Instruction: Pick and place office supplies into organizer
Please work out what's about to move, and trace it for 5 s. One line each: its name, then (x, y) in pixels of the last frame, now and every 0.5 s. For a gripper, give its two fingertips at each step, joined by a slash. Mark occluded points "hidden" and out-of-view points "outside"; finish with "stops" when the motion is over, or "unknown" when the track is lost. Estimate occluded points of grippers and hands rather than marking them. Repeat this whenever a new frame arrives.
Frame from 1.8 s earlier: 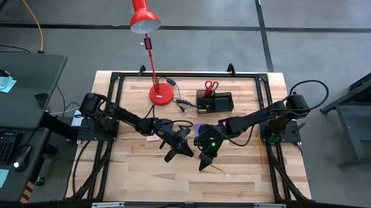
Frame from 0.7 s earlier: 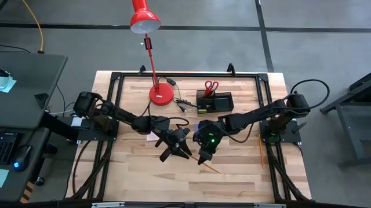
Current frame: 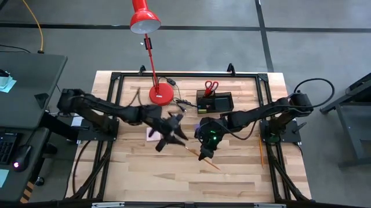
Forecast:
orange pencil: (203, 158) (204, 135) (208, 86) (208, 82) (202, 84) (200, 85) (200, 86) (198, 90) stops
robot's left gripper: (188, 141)/(185, 145) (175, 113)/(175, 117) (164, 98)/(165, 101) (161, 91)/(162, 94) (162, 93)/(163, 96) (163, 96)/(163, 99) (163, 96)/(163, 99) (164, 96)/(164, 99) (163, 96)/(164, 99) (165, 98)/(165, 101) (171, 112)/(172, 115)
robot's right gripper: (199, 159)/(199, 159) (197, 135)/(197, 135) (208, 88)/(208, 88) (206, 80)/(206, 80) (199, 83)/(199, 83) (197, 85)/(197, 85) (197, 86)/(198, 86) (198, 85)/(200, 83) (199, 78)/(201, 76) (205, 86)/(206, 85) (214, 121)/(215, 121)

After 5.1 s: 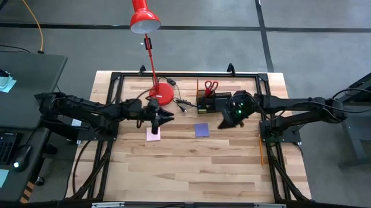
robot's left gripper: (174, 115)/(174, 118) (181, 116)/(181, 120) stops
robot's right gripper: (217, 127)/(218, 128) (241, 148)/(243, 148) (251, 147)/(254, 146) (251, 144)/(254, 144) (260, 157)/(264, 157) (262, 161)/(265, 161) (261, 160)/(264, 159) (257, 160)/(260, 159) (257, 159)/(260, 159) (260, 157)/(263, 157) (262, 158)/(263, 158)

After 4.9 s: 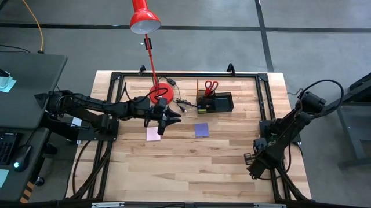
orange pencil: hidden hidden (257, 150) (253, 148) (248, 144) hidden hidden hidden hidden hidden hidden
robot's right gripper: (262, 158)/(262, 158) (267, 160)/(267, 160) (262, 167)/(262, 167) (239, 159)/(239, 159) (231, 148)/(231, 148) (228, 151)/(231, 150) (242, 155)/(242, 150) (243, 156)/(242, 151) (245, 155)/(244, 151) (242, 159)/(241, 154) (228, 154)/(232, 152)

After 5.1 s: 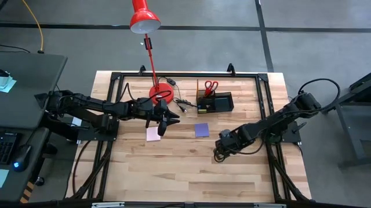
robot's left gripper: (179, 118)/(180, 121) (179, 126)/(178, 129) (176, 132)/(175, 136) (179, 132)/(177, 136) (180, 130)/(178, 134) (178, 135)/(176, 139) stops
robot's right gripper: (224, 155)/(228, 153) (212, 146)/(215, 147) (209, 148)/(211, 148) (209, 128)/(214, 129) (214, 126)/(220, 126) (231, 147)/(234, 143) (246, 153)/(246, 148) (244, 155)/(243, 150) (243, 156)/(241, 152) (240, 157)/(238, 153) (245, 154)/(244, 151)

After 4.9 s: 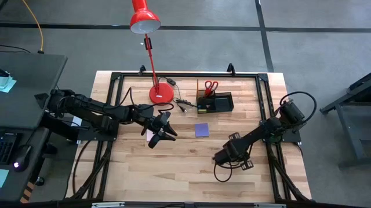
orange pencil: hidden hidden hidden (246, 147) (236, 157) (230, 163) stops
robot's right gripper: (244, 155)/(243, 151) (242, 153)/(241, 149) (242, 149)/(241, 146) (245, 152)/(244, 148) (239, 156)/(239, 156) (215, 162)/(215, 162) (229, 169)/(230, 165) (233, 166)/(233, 163) (232, 165)/(233, 161) stops

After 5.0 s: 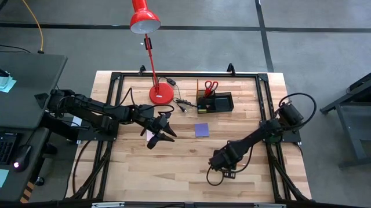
orange pencil: (229, 163) (222, 161) (215, 160) (205, 153) (203, 156) (201, 161) stops
robot's left gripper: (176, 137)/(174, 141) (176, 137)/(174, 141) (176, 138)/(174, 142) (175, 139)/(173, 143) (174, 140)/(172, 144) (174, 140)/(172, 144) (173, 143)/(170, 146) (173, 143)/(170, 146) (179, 132)/(178, 136) (180, 129)/(179, 132) (180, 127)/(180, 131)
robot's right gripper: (230, 165)/(230, 161) (229, 165)/(229, 163) (214, 159)/(214, 159) (205, 155)/(205, 154) (201, 157)/(203, 155) (204, 154)/(206, 152) (193, 150)/(195, 149) (199, 167)/(201, 164) (209, 175)/(212, 169) (210, 173)/(213, 167) (208, 172)/(211, 166)

